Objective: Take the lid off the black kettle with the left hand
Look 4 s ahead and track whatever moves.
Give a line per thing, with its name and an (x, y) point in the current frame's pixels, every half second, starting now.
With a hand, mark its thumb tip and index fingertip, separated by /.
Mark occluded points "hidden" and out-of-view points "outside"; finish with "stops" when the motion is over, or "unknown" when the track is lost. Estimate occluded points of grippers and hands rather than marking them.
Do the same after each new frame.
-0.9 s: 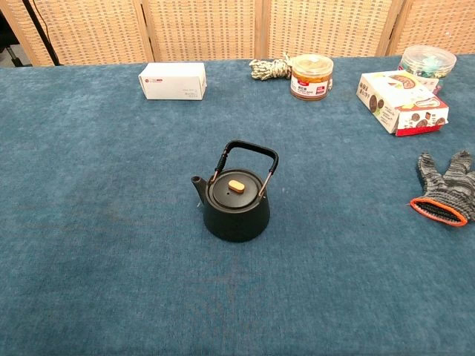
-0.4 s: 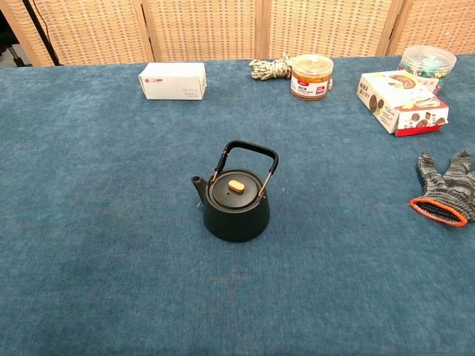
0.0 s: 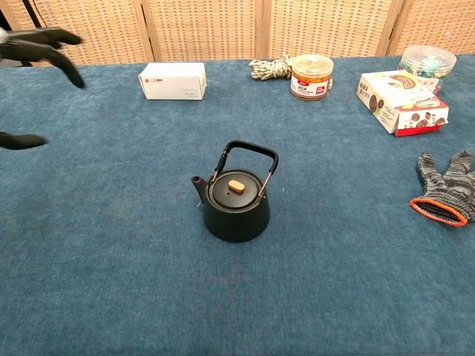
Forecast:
black kettle lid with orange knob: (235, 189) (235, 189) (235, 189) (235, 189) (235, 189) (236, 185) (220, 148) (162, 147) (160, 174)
left robot hand: (45, 140)/(82, 85) (203, 173)/(228, 149) (216, 185)/(235, 166) (226, 190)/(239, 174) (232, 192)/(244, 183) (231, 188)/(243, 178) (215, 148)/(226, 136) (157, 148)/(166, 137) (151, 172)/(166, 151)

